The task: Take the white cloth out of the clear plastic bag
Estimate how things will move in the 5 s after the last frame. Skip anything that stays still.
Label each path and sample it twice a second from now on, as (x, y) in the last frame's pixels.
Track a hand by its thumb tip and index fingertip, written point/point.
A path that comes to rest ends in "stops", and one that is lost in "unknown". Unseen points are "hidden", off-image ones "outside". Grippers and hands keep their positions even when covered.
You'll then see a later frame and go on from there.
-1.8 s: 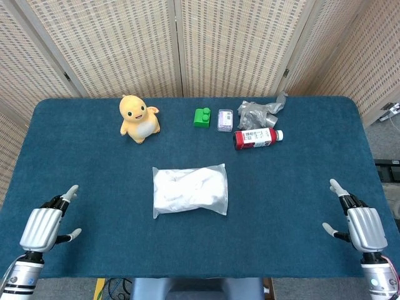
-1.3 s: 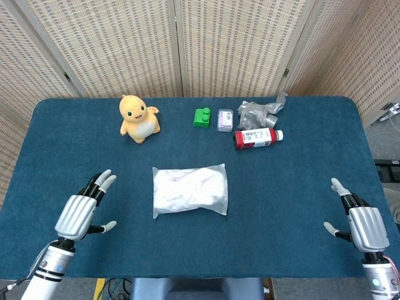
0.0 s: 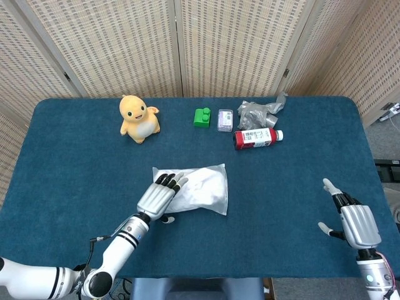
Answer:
clear plastic bag: (190, 190) (190, 190) (190, 190) (190, 188) (190, 185) (192, 185) (196, 186) (200, 187) (202, 188) stops
white cloth: (190, 189) (190, 189) (190, 189) (190, 188) (191, 185) (194, 185) (198, 186) (201, 187) (203, 188) stops
left hand: (174, 219)/(188, 179) (178, 215)/(190, 176) (178, 212)/(189, 174) (176, 209)/(187, 174) (176, 204)/(187, 176) (178, 201)/(188, 178) (179, 202)/(191, 179) (181, 204)/(194, 181) (182, 206)/(195, 182) (183, 208)/(197, 182) (183, 209)/(197, 183)
right hand: (319, 224)/(324, 179) (316, 224)/(321, 180) (314, 224)/(317, 181) (311, 224)/(314, 181) (308, 224)/(311, 180) (304, 219)/(306, 179) (299, 211)/(300, 178) (276, 199)/(280, 164) (256, 193)/(258, 158) (245, 193)/(243, 156) (241, 194)/(233, 153)

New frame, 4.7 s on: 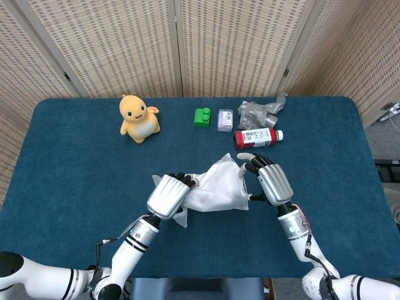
clear plastic bag: (204, 189) (204, 189) (204, 188) (202, 188) (199, 188) (204, 187) (211, 187) (215, 187) stops
white cloth: (206, 189) (206, 189) (205, 188) (203, 188) (200, 187) (205, 186) (211, 186) (217, 186) stops
left hand: (184, 208)/(198, 182) (183, 210)/(197, 183) (183, 211)/(197, 184) (180, 212)/(193, 185) (169, 214)/(188, 177) (167, 216)/(185, 177) (171, 221)/(187, 191) (179, 231)/(192, 212) (187, 234)/(202, 219) (196, 229)/(208, 218) (198, 224)/(207, 216)
right hand: (242, 195)/(238, 156) (240, 193)/(231, 151) (236, 190)/(222, 149) (232, 188)/(220, 150) (225, 186)/(218, 152) (229, 183)/(222, 150) (240, 183)/(233, 151) (249, 185)/(243, 154) stops

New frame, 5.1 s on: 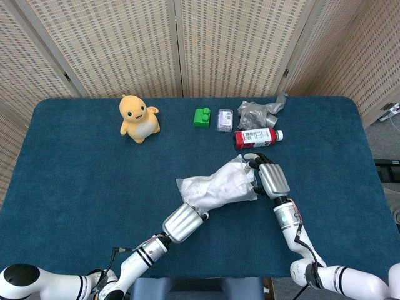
clear plastic bag: (216, 188) (216, 188) (216, 188) (216, 189) (216, 189) (216, 189) (216, 188) (215, 187) (207, 185) (187, 184) (164, 183)
white cloth: (218, 187) (218, 187) (218, 187) (218, 188) (218, 188) (218, 189) (219, 187) (225, 182) (235, 173) (241, 164) (242, 165)
left hand: (198, 224)/(207, 216) (194, 223)/(203, 215) (195, 223)/(204, 215) (196, 221)/(204, 213) (194, 221)/(202, 213) (193, 222)/(201, 214) (189, 221)/(198, 213) (180, 215)/(188, 207) (167, 211)/(175, 202) (144, 206)/(151, 194) (123, 203)/(129, 188)
right hand: (251, 186)/(244, 156) (251, 186)/(244, 157) (251, 187)/(244, 157) (250, 188)/(243, 159) (249, 189)/(243, 159) (249, 189)/(243, 160) (251, 184)/(247, 154) (259, 174)/(258, 143) (270, 164)/(272, 133) (276, 159)/(278, 127) (276, 160)/(278, 127)

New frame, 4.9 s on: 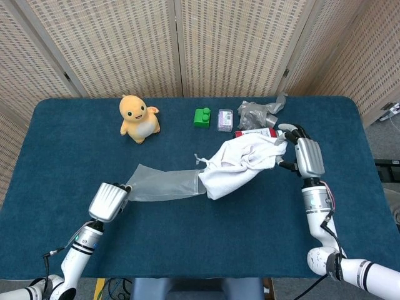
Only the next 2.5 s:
clear plastic bag: (166, 184) (159, 179) (169, 185) (168, 189) stops
white cloth: (241, 163) (248, 172) (248, 182) stops
left hand: (124, 203)/(130, 188) (119, 201)/(124, 186) (122, 204)/(132, 167) (114, 200)/(117, 162) (80, 200)/(82, 163) (55, 213)/(55, 176)
right hand: (277, 159)/(279, 126) (274, 164)/(274, 131) (266, 166)/(277, 119) (270, 177)/(275, 131) (291, 190)/(296, 145) (304, 208)/(306, 166)

